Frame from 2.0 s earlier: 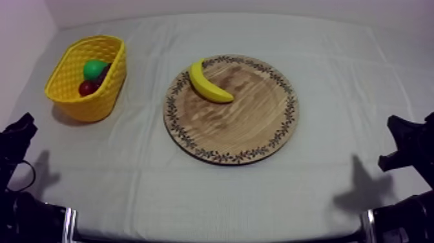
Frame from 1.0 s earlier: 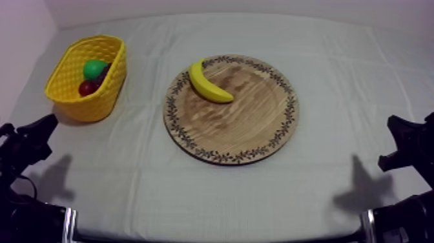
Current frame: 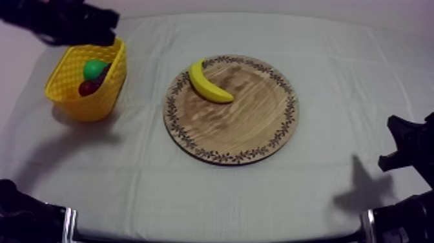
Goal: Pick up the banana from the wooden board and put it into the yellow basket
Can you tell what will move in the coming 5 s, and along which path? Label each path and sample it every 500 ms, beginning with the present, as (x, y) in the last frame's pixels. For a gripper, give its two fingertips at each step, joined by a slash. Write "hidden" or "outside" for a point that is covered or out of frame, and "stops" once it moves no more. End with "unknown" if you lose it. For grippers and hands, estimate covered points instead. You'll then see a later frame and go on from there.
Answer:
yellow banana: (207, 86) (207, 86) (207, 86) (207, 86) (207, 86) (207, 86) (207, 86) (207, 86) (207, 86) (207, 84) (207, 73)
robot's left gripper: (111, 43)/(111, 43) (177, 27)/(177, 27) (190, 25)/(190, 25) (191, 25)/(193, 23) (174, 37)/(208, 16) (168, 55)/(214, 33) (177, 79)/(217, 63) (180, 83)/(216, 69) (185, 91)/(220, 79) (195, 89)/(210, 85) (192, 80)/(206, 76)

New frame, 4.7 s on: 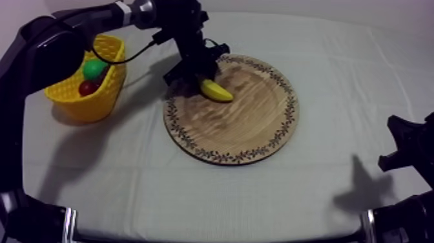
yellow banana: (207, 83) (207, 66) (207, 48) (198, 33) (150, 31) (104, 35) (96, 49) (89, 63) (85, 73) (86, 77) (87, 80)
red round fruit: (88, 89) (88, 89) (88, 89) (88, 89) (88, 89) (88, 89) (88, 89) (87, 90) (84, 92) (78, 95) (75, 97)
robot's left gripper: (194, 88)/(208, 84) (193, 69)/(207, 64) (195, 42)/(211, 35) (181, 42)/(198, 35) (135, 38)/(151, 33) (85, 42)/(100, 38) (61, 49)/(75, 46) (71, 69)/(85, 66) (72, 78)/(100, 73) (65, 68)/(102, 59) (57, 61)/(90, 52)

